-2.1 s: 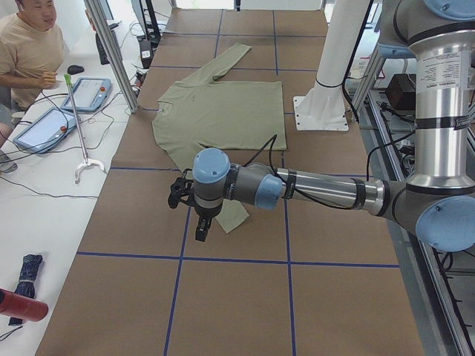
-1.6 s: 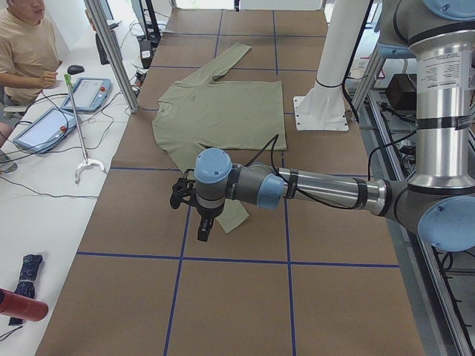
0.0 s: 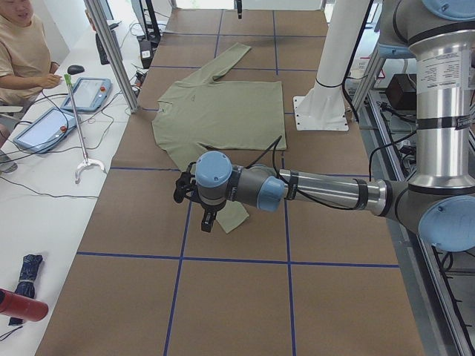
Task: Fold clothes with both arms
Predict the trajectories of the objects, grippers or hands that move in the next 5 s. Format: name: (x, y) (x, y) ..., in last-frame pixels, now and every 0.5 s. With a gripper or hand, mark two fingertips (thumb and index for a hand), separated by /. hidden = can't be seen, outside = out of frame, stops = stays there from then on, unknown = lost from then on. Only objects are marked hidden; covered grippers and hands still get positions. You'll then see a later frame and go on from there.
hand on the left: (57, 76)/(62, 79) (56, 75)/(60, 79) (55, 74)/(59, 79) (43, 50)/(49, 52) (27, 18)/(36, 16) (38, 32)/(46, 30) (44, 41)/(51, 39) (40, 38)/(48, 39) (36, 36)/(45, 39) (34, 36)/(43, 39) (29, 38)/(37, 39)
hand on the right: (91, 19)/(87, 11) (91, 19)/(87, 11) (91, 19)/(87, 11) (76, 36)/(76, 33) (57, 59)/(61, 63) (74, 35)/(78, 33) (82, 22)/(86, 18) (66, 34)/(71, 35) (50, 46)/(56, 53) (49, 44)/(56, 51) (35, 30)/(35, 32)
robot's left gripper: (208, 225)/(216, 200) (194, 222)/(204, 198) (194, 221)/(203, 197) (193, 220)/(203, 196) (193, 218)/(203, 194) (193, 216)/(203, 192) (192, 211)/(203, 187) (192, 210)/(203, 186) (192, 209)/(203, 185) (194, 210)/(205, 186) (195, 211)/(206, 188)
robot's right gripper: (241, 21)/(240, 16) (234, 35)/(235, 30) (230, 46)/(234, 41) (233, 46)/(237, 41) (234, 47)/(239, 42) (236, 47)/(239, 43) (238, 46)/(239, 46) (238, 45)/(238, 45) (228, 54)/(229, 54) (207, 69)/(207, 69) (201, 100)/(201, 99)

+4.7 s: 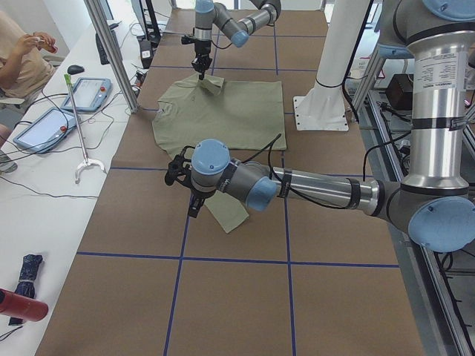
hand on the left: (33, 36)/(42, 39) (26, 39)/(34, 40) (20, 39)/(27, 40) (16, 36)/(21, 38) (12, 33)/(16, 36) outside outside outside outside outside outside
hand on the right: (49, 43)/(56, 50) (25, 21)/(21, 19) outside outside outside outside outside outside outside outside outside
robot's left gripper: (195, 211)/(205, 187) (196, 212)/(206, 188) (196, 215)/(206, 191) (201, 213)/(210, 190) (211, 216)/(216, 194) (218, 225)/(221, 204) (223, 231)/(226, 211) (226, 235)/(229, 217) (228, 235)/(230, 220) (228, 220)/(228, 219) (228, 192)/(228, 191)
robot's right gripper: (202, 80)/(202, 80) (202, 108)/(202, 108) (202, 119)/(203, 119) (199, 112)/(207, 108) (199, 73)/(208, 71) (207, 54)/(214, 52) stops

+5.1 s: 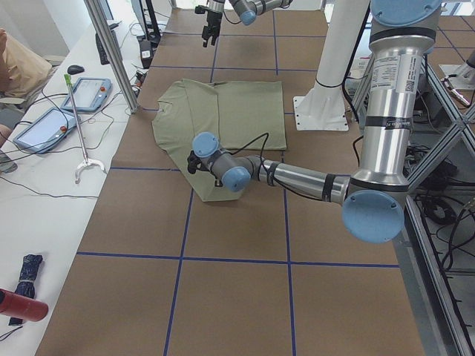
olive green long-sleeve shirt: (217, 123) (217, 120) (218, 117) stops
hand on the left: outside outside outside outside outside (12, 34)/(17, 35) (10, 31)/(15, 33) (24, 37)/(31, 39) (29, 38)/(37, 42) (32, 39)/(41, 44) (34, 41)/(42, 44)
hand on the right: outside outside outside outside outside outside (21, 19)/(17, 11) (41, 40)/(48, 43) (44, 41)/(52, 44) (45, 41)/(53, 43) (47, 42)/(56, 45)
robot's left gripper: (225, 179)/(225, 178) (220, 118)/(220, 118) (216, 82)/(216, 82) (209, 75)/(209, 75) (206, 73)/(206, 73) (208, 71)/(208, 67) (213, 84)/(213, 72) (226, 102)/(226, 89) (236, 113)/(236, 101) (239, 117)/(239, 103) (239, 117)/(239, 103)
robot's right gripper: (205, 49)/(213, 47) (209, 39)/(215, 36) (212, 34)/(218, 31) (213, 33)/(219, 30) (213, 33)/(218, 30) (213, 33)/(219, 30) (214, 35)/(220, 33) (233, 61)/(241, 58) (265, 79)/(272, 75) (276, 84)/(283, 81) (277, 86)/(283, 82)

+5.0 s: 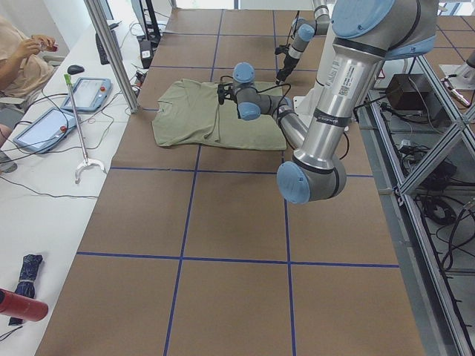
hand on the left: (34, 41)/(42, 44) (34, 41)/(42, 44) (34, 42)/(42, 45) (35, 43)/(43, 46) (36, 44)/(44, 47) (37, 45)/(45, 48) (44, 53)/(50, 55) (50, 62)/(56, 62) (55, 67)/(60, 66) (55, 66)/(60, 65) outside
hand on the right: (47, 42)/(56, 45) (46, 40)/(54, 41) (45, 39)/(53, 39) (47, 39)/(55, 40) (48, 39)/(57, 41) (51, 38)/(60, 39) (65, 31)/(71, 29) (78, 24)/(83, 19) (87, 19)/(91, 13) (86, 18)/(91, 13) (76, 33)/(81, 30)
robot's left gripper: (239, 117)/(239, 103) (239, 117)/(239, 103) (241, 119)/(240, 105) (268, 131)/(264, 118) (286, 145)/(280, 133) (291, 148)/(285, 138) (290, 150)/(284, 140) (289, 151)/(283, 142) (286, 148)/(284, 144) (284, 144)/(284, 144) (289, 131)/(289, 131)
robot's right gripper: (277, 86)/(283, 82) (278, 86)/(282, 83) (280, 85)/(280, 84) (280, 81)/(280, 81) (280, 81)/(281, 81) (280, 81)/(280, 81) (280, 81)/(280, 81) (280, 81)/(280, 81) (280, 81)/(280, 81) (280, 80)/(280, 80) (282, 77)/(283, 77)

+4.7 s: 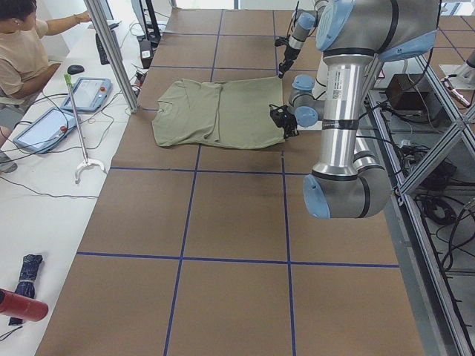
olive green long-sleeve shirt: (220, 113) (226, 110) (226, 109) (220, 109) (210, 111) (205, 111) stops
hand on the right: (86, 18)/(91, 13) (68, 43)/(74, 42) (60, 57)/(68, 55) (60, 60)/(67, 57) stops
robot's left gripper: (285, 138)/(285, 138) (293, 125)/(293, 125) (298, 113)/(297, 112) (263, 106)/(263, 105) (212, 117)/(212, 117) (189, 133)/(189, 132) (181, 135)/(181, 134) (177, 137)/(177, 137) (173, 140)/(173, 139) (172, 140)/(171, 133) (170, 138)/(170, 131)
robot's right gripper: (280, 79)/(280, 79) (286, 74)/(286, 74) (289, 65)/(289, 65) (261, 66)/(261, 66) (223, 66)/(223, 66) (202, 68)/(203, 68) (193, 70)/(194, 70) (195, 74)/(195, 74) (195, 75)/(196, 75) (200, 72)/(203, 69) (211, 73)/(215, 70)

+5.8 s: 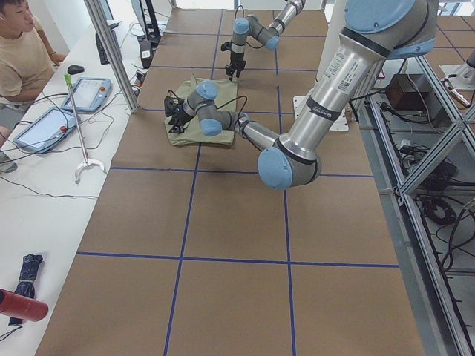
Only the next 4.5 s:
olive green long-sleeve shirt: (202, 111) (202, 111) (206, 110) (220, 104) (234, 98) (246, 95) (257, 93) stops
robot's left gripper: (171, 132)/(170, 125) (171, 133)/(170, 125) (171, 134)/(170, 126) (172, 132)/(171, 125) (183, 129)/(183, 120) (202, 120)/(198, 102) (234, 111)/(229, 93) (256, 115)/(250, 102) (259, 122)/(253, 110) (257, 127)/(252, 117)
robot's right gripper: (231, 82)/(237, 79) (233, 83)/(239, 80) (234, 82)/(238, 81) (239, 78)/(240, 78) (270, 73)/(270, 73) (299, 70)/(299, 70) (300, 70)/(304, 66) (257, 67)/(267, 63) (239, 64)/(248, 61) (236, 65)/(245, 61)

